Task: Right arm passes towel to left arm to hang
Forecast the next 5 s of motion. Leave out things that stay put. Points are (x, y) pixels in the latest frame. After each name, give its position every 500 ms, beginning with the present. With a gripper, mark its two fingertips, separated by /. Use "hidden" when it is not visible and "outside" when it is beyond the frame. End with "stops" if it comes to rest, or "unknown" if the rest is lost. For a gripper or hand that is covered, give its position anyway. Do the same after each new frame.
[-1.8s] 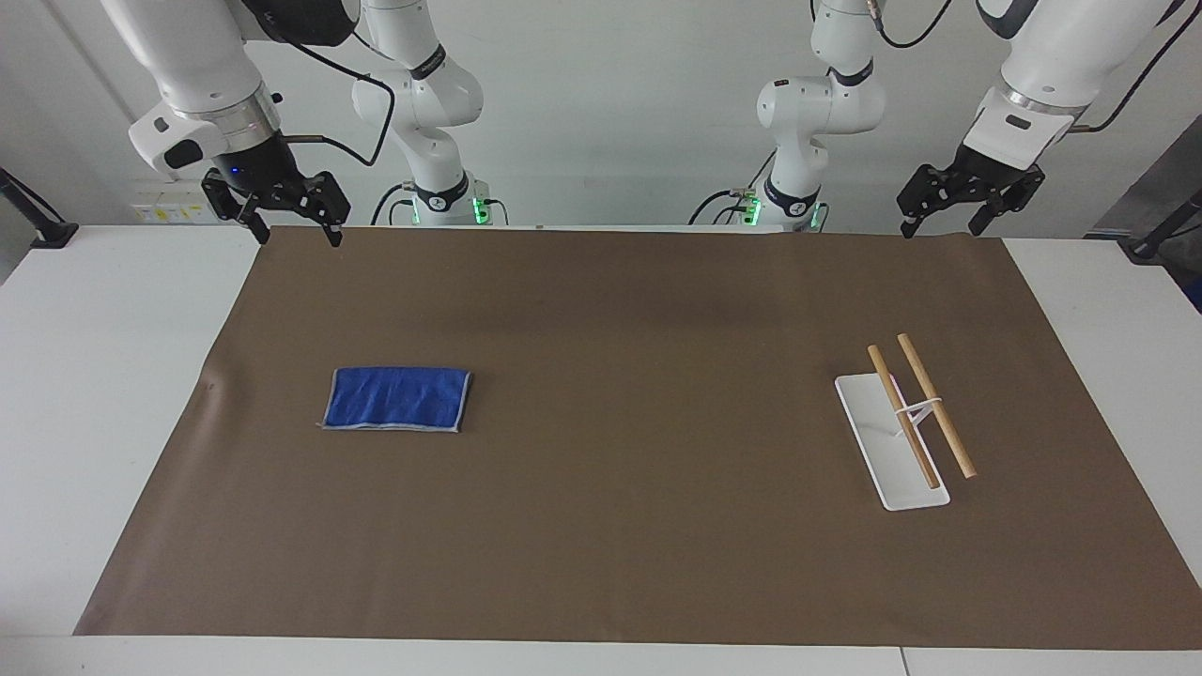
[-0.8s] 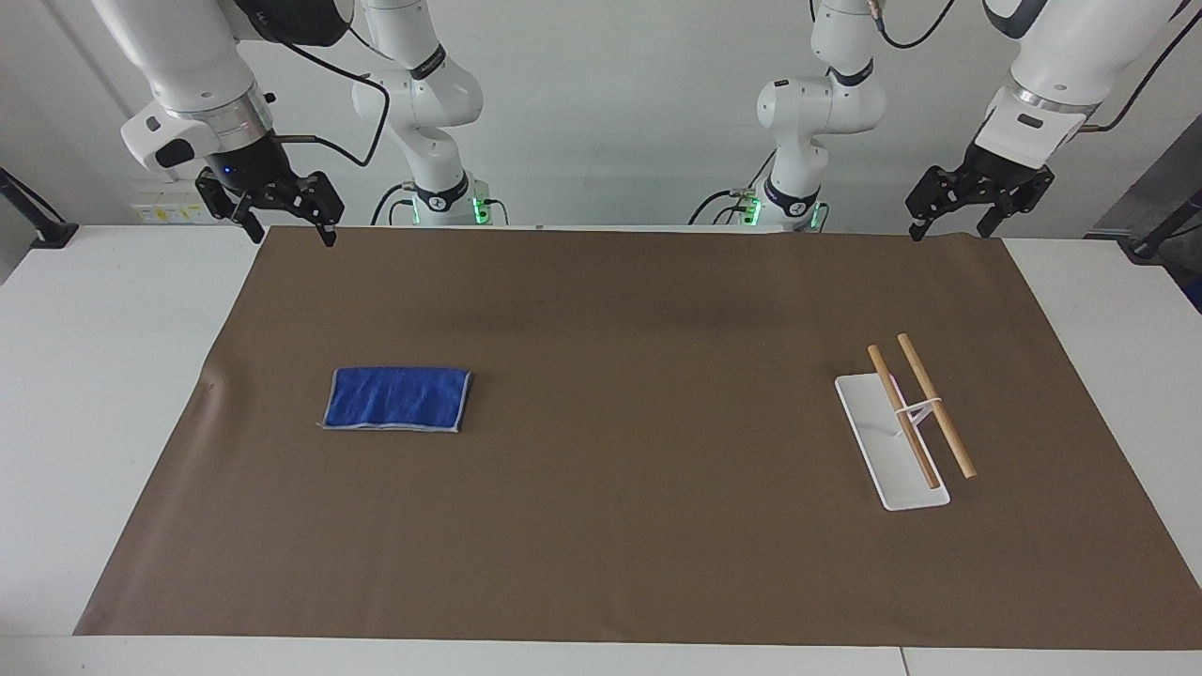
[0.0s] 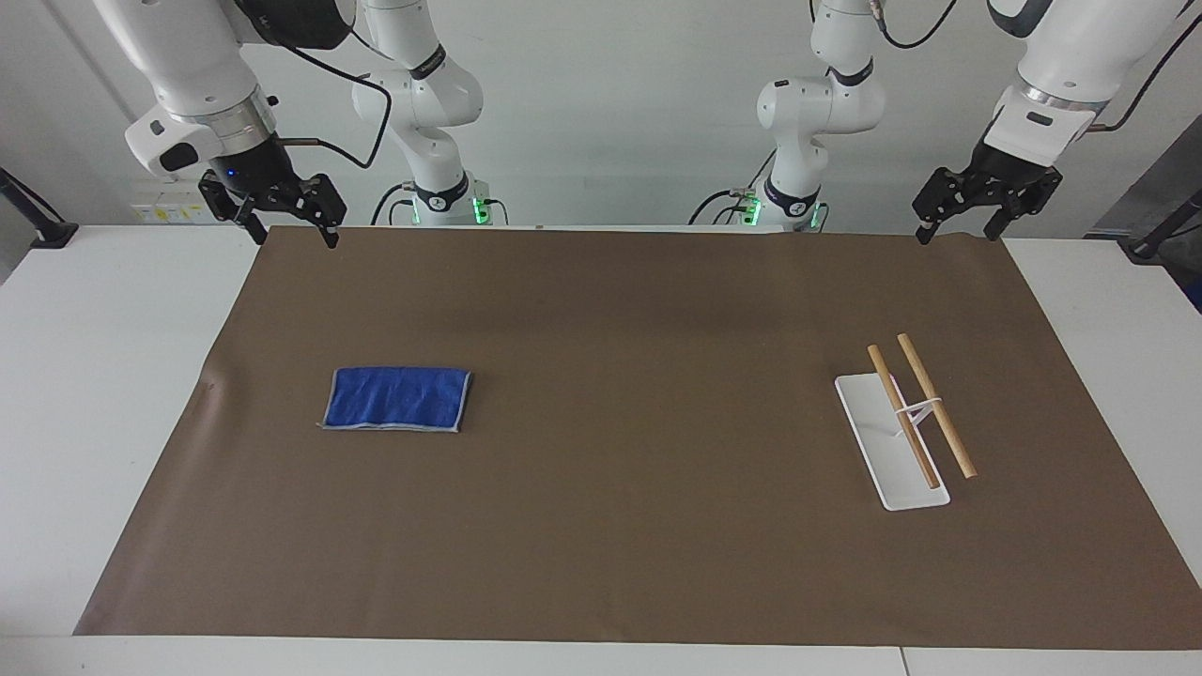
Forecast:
blue towel: (396, 398) (396, 398) (396, 398) (396, 398) (396, 398) (396, 398) (396, 398) (398, 398) (404, 403) (411, 392) (465, 375)
robot's right gripper: (264, 240)/(331, 243) (266, 240)/(333, 243) (267, 247)/(333, 249) (299, 320)/(360, 320) (328, 393)/(383, 392) (342, 399)/(393, 397) (343, 394)/(393, 392) (359, 397)/(382, 396) (375, 399)/(377, 399) (388, 377)/(390, 376) (450, 358)/(452, 358)

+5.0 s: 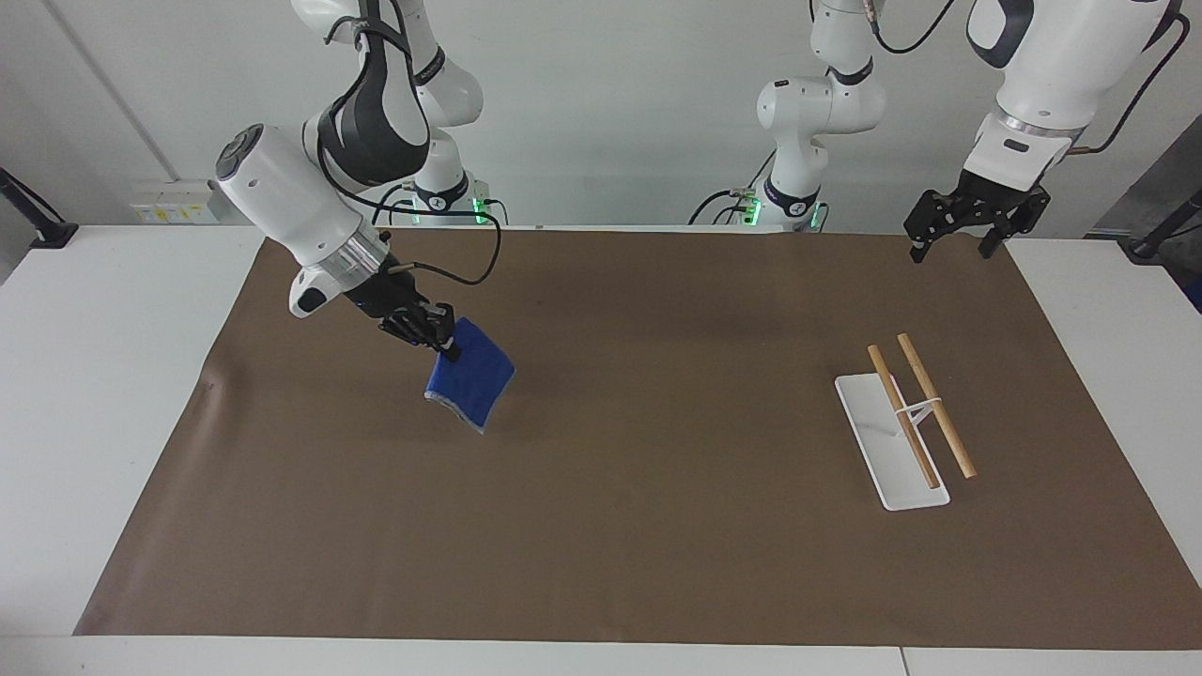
blue towel: (471, 374) (528, 358) (607, 335) (655, 322) (697, 312) (697, 312) (695, 312) (696, 315) (729, 352) (786, 380) (868, 402)
robot's left gripper: (920, 258)/(984, 253) (909, 261)/(967, 254) (885, 295)/(911, 280) (818, 314)/(816, 293) (776, 339)/(768, 312) (759, 339)/(749, 309) (747, 336)/(742, 321) (743, 330)/(743, 329) (765, 344)/(764, 344) (830, 365)/(829, 365) (920, 394)/(920, 394)
robot's right gripper: (454, 357)/(456, 357) (508, 345)/(509, 345) (582, 329)/(583, 330) (666, 312)/(666, 313) (672, 309)/(672, 310) (672, 309)/(672, 310) (673, 309)/(672, 310) (673, 309)/(672, 310) (669, 298)/(665, 318) (592, 330)/(624, 339) (457, 369)/(513, 374)

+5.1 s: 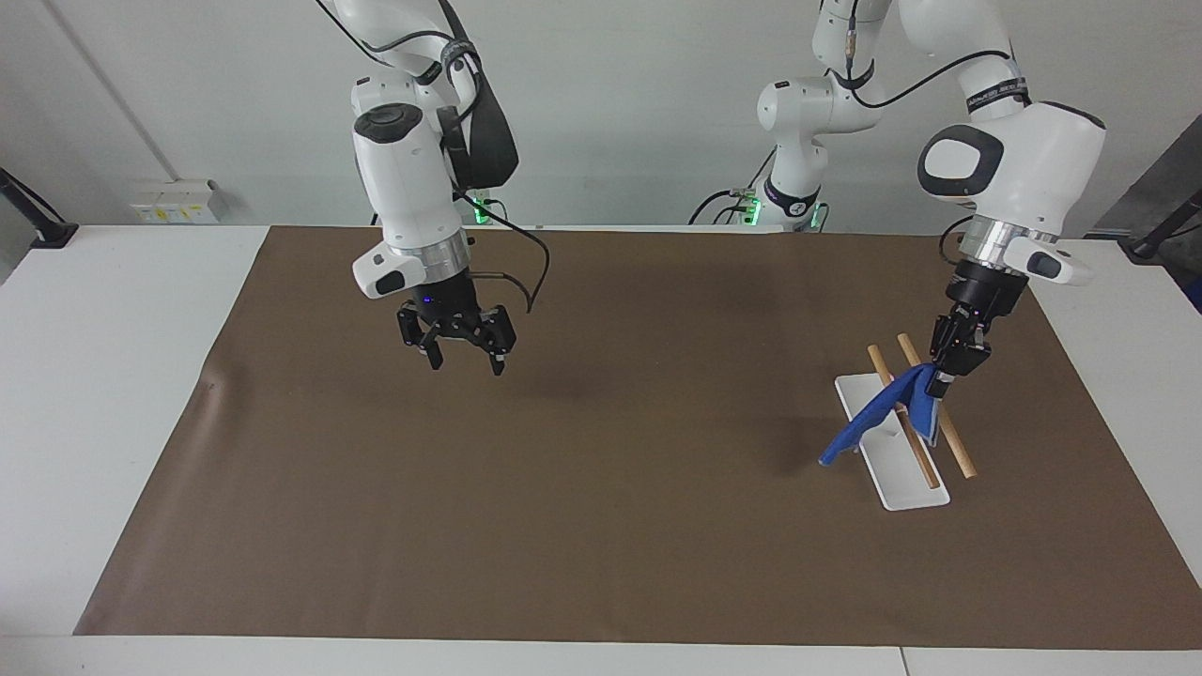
blue towel: (890, 407) (926, 417) (946, 426) (936, 409) (919, 397) (906, 371) (920, 389) (927, 399) (922, 400) (915, 402) (910, 402)
robot's left gripper: (943, 395)/(943, 394) (997, 393)/(997, 393) (1030, 389)/(1030, 388) (1013, 365)/(1013, 365) (956, 344)/(956, 343) (995, 346)/(994, 345) (1010, 398)/(1010, 397) (1024, 416)/(1024, 415) (1010, 429)/(1009, 424) (1021, 440)/(1010, 406) (1000, 420)/(1000, 377)
robot's right gripper: (434, 363)/(491, 369) (350, 310)/(412, 318) (254, 238)/(320, 247) (249, 225)/(313, 234) (254, 228)/(317, 237) (262, 228)/(326, 236) (268, 228)/(333, 236) (267, 228)/(331, 236) (265, 228)/(329, 237) (265, 227)/(329, 236) (261, 218)/(326, 226)

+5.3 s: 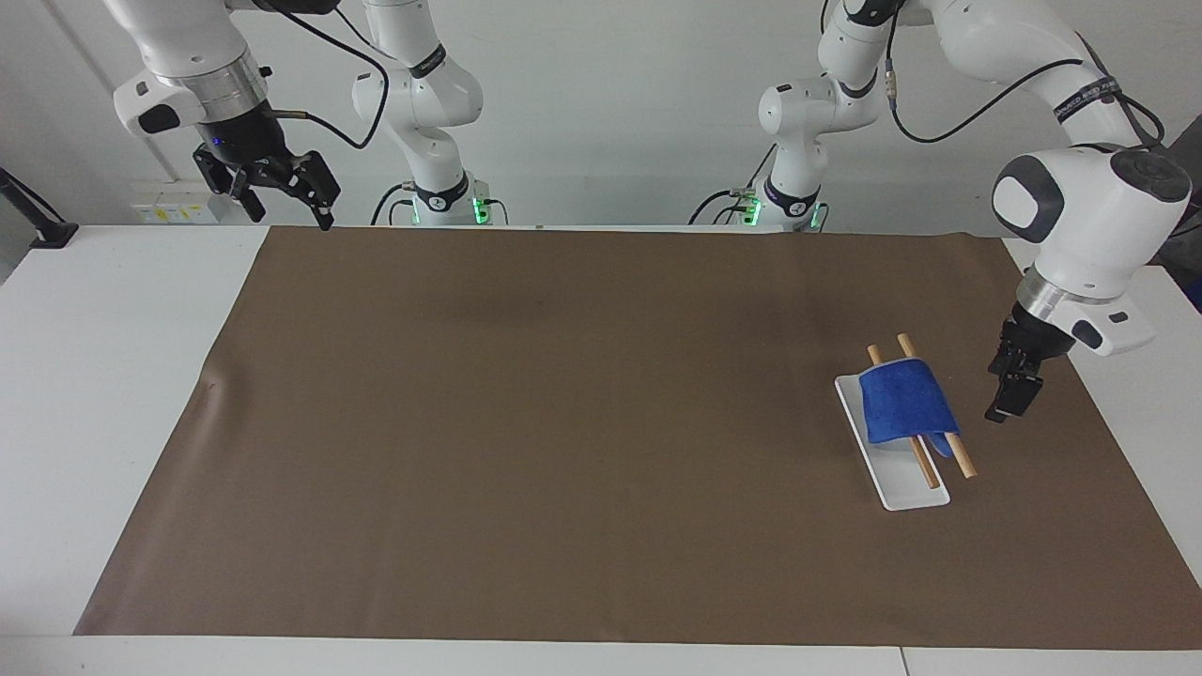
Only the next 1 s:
robot's left gripper: (968, 395)/(989, 358) (965, 296)/(1014, 275) (962, 265)/(1018, 250)

